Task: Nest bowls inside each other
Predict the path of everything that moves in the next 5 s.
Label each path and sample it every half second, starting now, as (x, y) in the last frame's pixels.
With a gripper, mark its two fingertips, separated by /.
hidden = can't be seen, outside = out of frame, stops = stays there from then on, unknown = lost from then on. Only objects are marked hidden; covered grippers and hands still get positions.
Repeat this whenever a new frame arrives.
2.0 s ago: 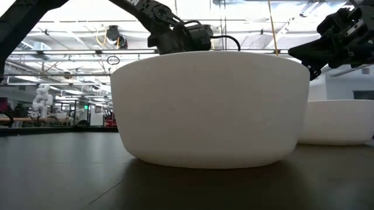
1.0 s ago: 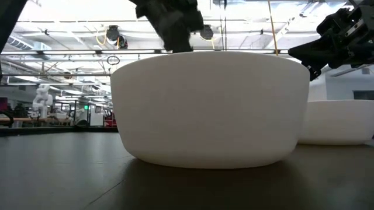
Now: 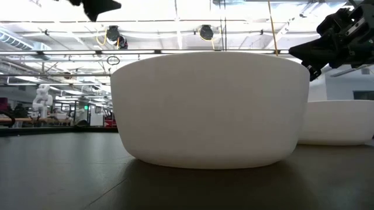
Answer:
white bowl: (331, 122) (331, 122) (331, 122) (331, 122) (331, 122) (331, 122) (331, 122) (331, 122) (331, 122) (332, 122) (321, 99)
left gripper: (122, 6)/(119, 6) (113, 21)/(110, 22) (104, 37)/(101, 37) (96, 52)/(93, 52) (95, 53)/(92, 53) (95, 57)/(92, 57) stops
right gripper: (288, 51)/(291, 52) (287, 52)/(290, 53) (286, 53)/(289, 54) (285, 54)/(288, 55) (284, 62)/(287, 62) (286, 67)/(289, 68) (305, 78)/(305, 65) (325, 119)/(321, 110) (331, 127)/(327, 122) (334, 126)/(330, 123) (324, 104)/(322, 101)

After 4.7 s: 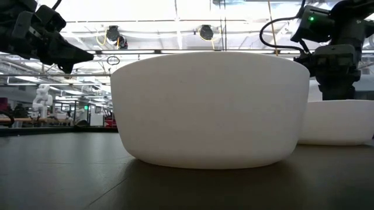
white bowl: (332, 122) (313, 84) (295, 45) (283, 28) (278, 31) (254, 22) (226, 27) (211, 42) (197, 58) hidden hidden
right gripper: (335, 125)/(332, 123) (316, 90)/(315, 87) (296, 54)/(297, 51) (284, 37)/(287, 34) (278, 40)/(281, 37) (257, 32)/(260, 30) (230, 37)/(233, 34) (216, 51)/(218, 49) (202, 66)/(203, 63) (202, 81)/(203, 78) (202, 103)/(203, 100)

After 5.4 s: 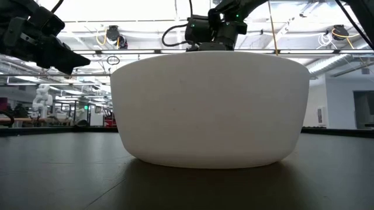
left gripper: (91, 62)/(88, 62) (89, 62)/(87, 62) (90, 62)/(87, 62) (92, 61)/(89, 61) (94, 57)/(92, 57) (100, 52)/(97, 52) (114, 62)/(109, 62) (154, 83)/(148, 83) (176, 91)/(168, 91) (184, 100)/(176, 100) (186, 100)/(178, 100)
right gripper: (202, 105)/(204, 101) (200, 98)/(203, 94) (215, 62)/(218, 61) (249, 45)/(252, 44) (281, 56)/(285, 56) (285, 62)/(289, 63) (286, 60)/(290, 60) stops

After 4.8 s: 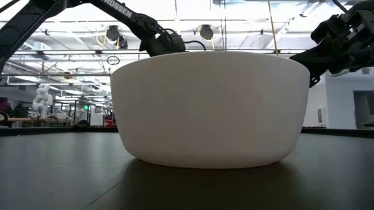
left gripper: (189, 98)/(181, 98) (182, 103)/(175, 103) (181, 105)/(174, 105) (182, 107)/(174, 107) (182, 108)/(175, 108) stops

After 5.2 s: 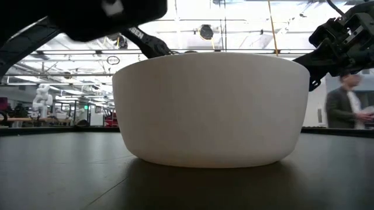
small white bowl: hidden hidden hidden hidden (170, 32) (149, 28) (137, 27) (146, 10) (181, 23) hidden hidden
left gripper: (186, 107)/(179, 107) (186, 106)/(181, 106) (186, 105)/(183, 105) (182, 84)/(179, 83) (165, 37)/(163, 35) (145, 35)/(142, 33) (134, 36)/(132, 34) (143, 22)/(140, 21) (175, 38)/(172, 37) (178, 70)/(176, 69) (182, 102)/(179, 100)

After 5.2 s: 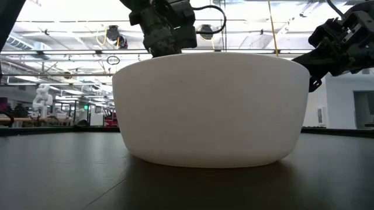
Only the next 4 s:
left gripper: (183, 115)/(180, 113) (183, 115)/(181, 113) (184, 117)/(181, 115) (185, 119)/(180, 116) (190, 114)/(184, 111) (181, 77)/(176, 76) (156, 40)/(152, 40) (133, 42)/(129, 41) (123, 56)/(119, 56)

